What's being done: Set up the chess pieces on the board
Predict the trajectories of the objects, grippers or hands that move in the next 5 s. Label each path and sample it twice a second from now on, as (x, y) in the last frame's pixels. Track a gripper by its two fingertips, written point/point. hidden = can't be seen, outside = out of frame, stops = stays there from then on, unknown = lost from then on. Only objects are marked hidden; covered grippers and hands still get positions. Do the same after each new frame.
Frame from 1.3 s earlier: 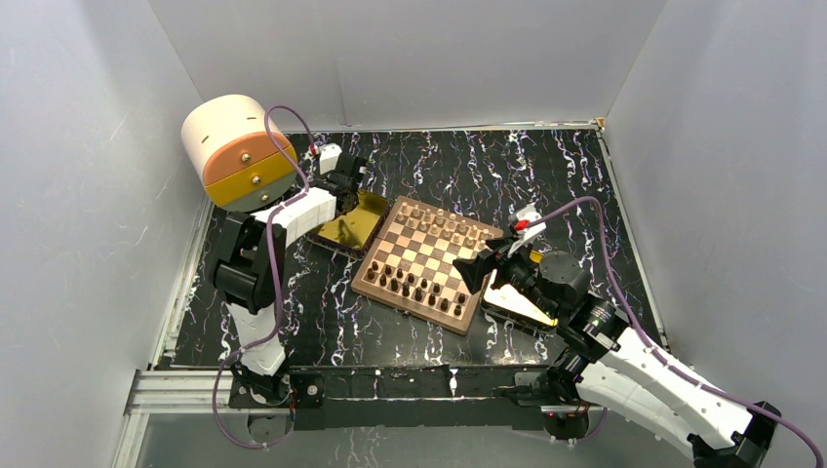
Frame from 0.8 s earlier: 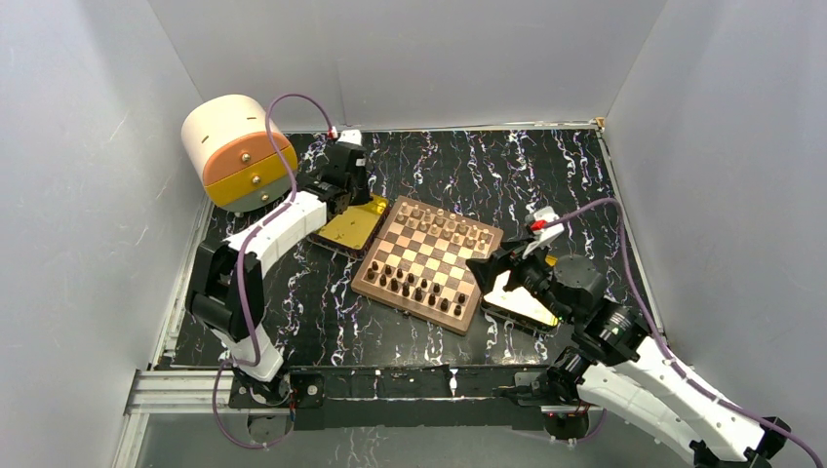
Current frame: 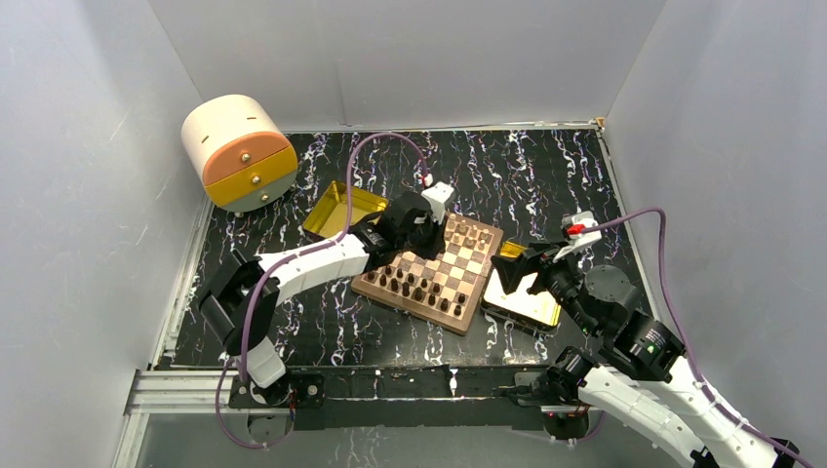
robot's left gripper: (442, 244)/(446, 246) (454, 264)/(456, 266) (455, 277)/(458, 280) (455, 283)/(457, 286) (451, 287)/(453, 289) (450, 286)/(453, 290) (449, 286)/(454, 291) (450, 261)/(464, 272) (402, 212)/(437, 217) (371, 227)/(408, 230) (366, 231)/(403, 235)
robot's right gripper: (493, 255)/(528, 243) (499, 254)/(536, 243) (502, 254)/(540, 243) (503, 254)/(540, 244) (503, 254)/(540, 244) (503, 254)/(540, 244) (504, 254)/(541, 244) (499, 255)/(535, 247) (485, 268)/(520, 266) stops

